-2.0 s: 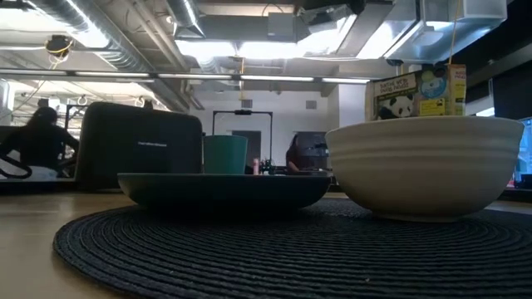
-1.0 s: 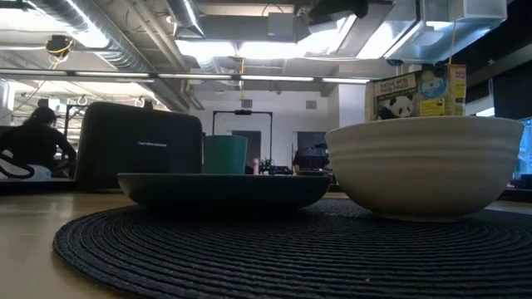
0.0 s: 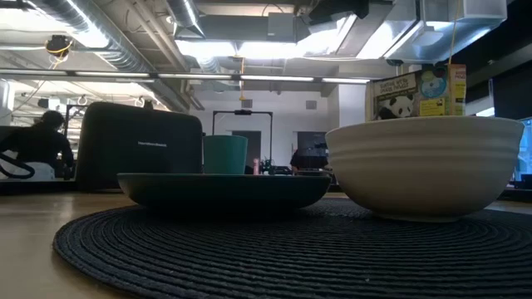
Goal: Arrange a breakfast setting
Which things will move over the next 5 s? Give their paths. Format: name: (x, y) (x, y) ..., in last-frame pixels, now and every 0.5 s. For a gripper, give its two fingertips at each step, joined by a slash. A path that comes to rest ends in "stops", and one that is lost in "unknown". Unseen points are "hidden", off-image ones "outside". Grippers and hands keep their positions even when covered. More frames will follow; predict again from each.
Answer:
red apple: hidden hidden (208, 80) (219, 92) (240, 116) (258, 136) (257, 134) (255, 131) (253, 131) (249, 134) (252, 141)
robot's left gripper: outside outside (69, 37)/(69, 36) (213, 109)/(213, 108) (244, 105)/(245, 104) (231, 119)/(231, 118) (230, 125)/(228, 126) (247, 107)/(244, 109) (252, 102)/(249, 104) (248, 103)/(244, 105) (247, 105)/(243, 107)
robot's right gripper: outside/(312, 13) outside/(312, 13) outside/(323, 10) (361, 4)/(370, 26) (364, 6)/(373, 27) (366, 8)/(375, 28) (366, 8)/(374, 28) (364, 7)/(373, 27) stops

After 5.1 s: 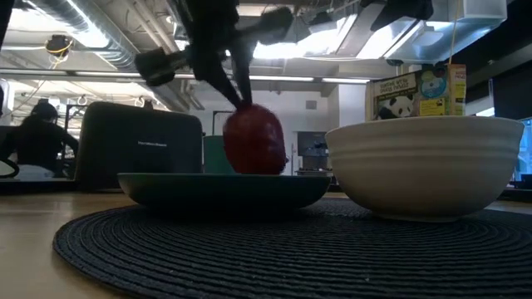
red apple: (254, 143) (262, 157) (262, 158) (262, 159) (263, 159) (263, 159) (263, 159) (263, 159) (261, 159) (256, 157) (252, 154)
teal cup: (225, 164) (225, 164) (225, 164) (225, 164) (225, 164) (225, 164) (243, 150) (260, 136) (265, 138) (249, 153) (252, 152)
teal plate: (224, 194) (224, 194) (224, 194) (224, 194) (224, 194) (224, 194) (224, 194) (224, 194) (222, 194) (212, 195) (202, 196)
robot's left gripper: (248, 111)/(244, 113) (256, 128)/(252, 130) (265, 111)/(245, 119) (251, 39)/(246, 41) (233, 49)/(241, 41) (234, 115)/(241, 109) (221, 150)/(224, 148) (234, 138)/(234, 138) (268, 128)/(268, 128) (251, 138)/(251, 138) (252, 139)/(252, 139)
robot's right gripper: (363, 4)/(374, 26) (364, 1)/(375, 25) (363, 2)/(374, 25) outside outside outside outside outside outside outside outside

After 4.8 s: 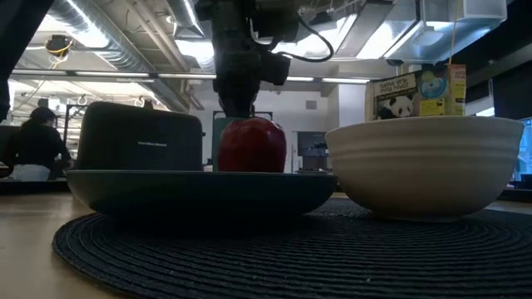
teal cup: (239, 153) (275, 145) (322, 117) (334, 136) (323, 163) (319, 163) stops
robot's left gripper: (244, 140)/(244, 140) (272, 135)/(273, 135) (310, 106)/(310, 106) (323, 124)/(323, 124) (315, 144)/(316, 143) (306, 144)/(310, 142) (258, 86)/(260, 78) (203, 131)/(204, 122) (206, 169)/(207, 163) (208, 184)/(208, 180) (227, 175)/(228, 175)
robot's right gripper: outside outside outside outside outside outside outside outside/(410, 8) stops

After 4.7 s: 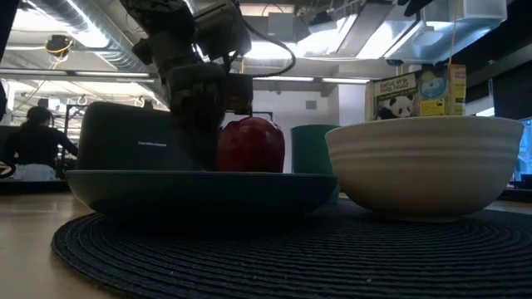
red apple: (252, 154) (255, 156) (259, 157) (262, 158) (270, 157) (279, 157) (288, 156) (312, 154) stops
teal plate: (202, 196) (207, 195) (213, 195) (218, 194) (228, 195) (238, 195) (248, 196) (265, 199) (270, 199) stops
white ribbed bowl: (424, 166) (424, 166) (424, 166) (424, 166) (432, 164) (441, 161) (449, 159) (461, 152) (464, 150) stops
dark round woven placemat: (308, 246) (308, 246) (308, 246) (308, 246) (311, 246) (314, 246) (317, 246) stops
robot's left gripper: (219, 179)/(220, 176) (246, 162)/(246, 162) (163, 166)/(163, 166) (128, 169)/(128, 169) (174, 163)/(174, 163) (135, 170)/(135, 170) (160, 179)/(160, 179) (191, 177)/(191, 177) (154, 180)/(154, 180) (181, 176)/(181, 176) (182, 175)/(182, 175)
robot's right gripper: (402, 2)/(408, 11) (402, 2)/(408, 11) (402, 2)/(408, 11) (401, 3)/(407, 12) (402, 3)/(407, 12) (402, 3)/(407, 12) (401, 3)/(406, 12) (402, 4)/(407, 12) (420, 12)/(425, 22) (446, 100)/(453, 119) (456, 156)/(459, 167)

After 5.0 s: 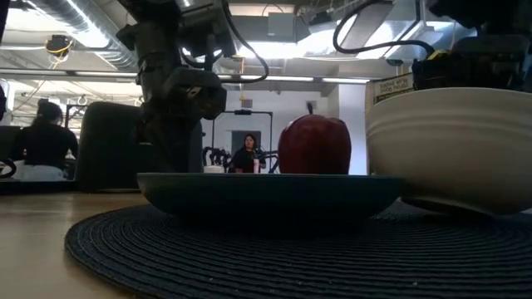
red apple: (315, 154) (315, 154) (315, 154) (315, 154) (315, 154) (317, 154) (338, 154) (372, 154) (366, 154) stops
teal plate: (270, 199) (270, 199) (270, 199) (270, 199) (270, 199) (270, 199) (311, 200) (326, 201) stops
white ribbed bowl: (464, 149) (470, 158) (476, 166) (472, 171) stops
robot's left gripper: (182, 175)/(182, 175) (183, 175)/(183, 175) (182, 175)/(182, 175) (177, 173)/(177, 173) (171, 167)/(171, 167) (136, 164)/(136, 164) (185, 183)/(185, 183) (162, 183)/(162, 183) (229, 49)/(229, 49) (234, 34)/(234, 33) (235, 30)/(234, 21)
robot's right gripper: (456, 156)/(459, 167) (458, 160)/(458, 161) (469, 149)/(469, 149) (474, 135)/(474, 136) (469, 130)/(475, 139) (440, 101)/(451, 116) (433, 89)/(443, 105) (414, 28)/(420, 49) outside outside outside

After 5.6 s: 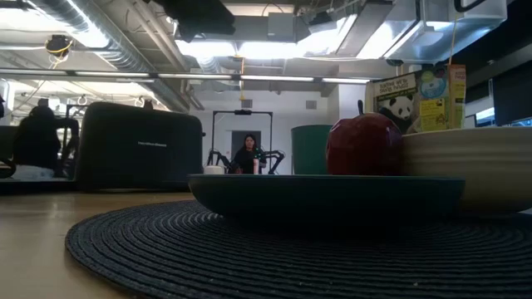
wooden utensil: hidden hidden hidden hidden hidden hidden (273, 6) hidden (205, 1) (226, 7) (197, 14)
robot's left gripper: (235, 31)/(235, 23) (235, 35)/(236, 27) (235, 35)/(236, 27) (237, 30)/(238, 21) outside outside outside outside (275, 3)/outside (273, 1)/outside (251, 32)/(252, 30)

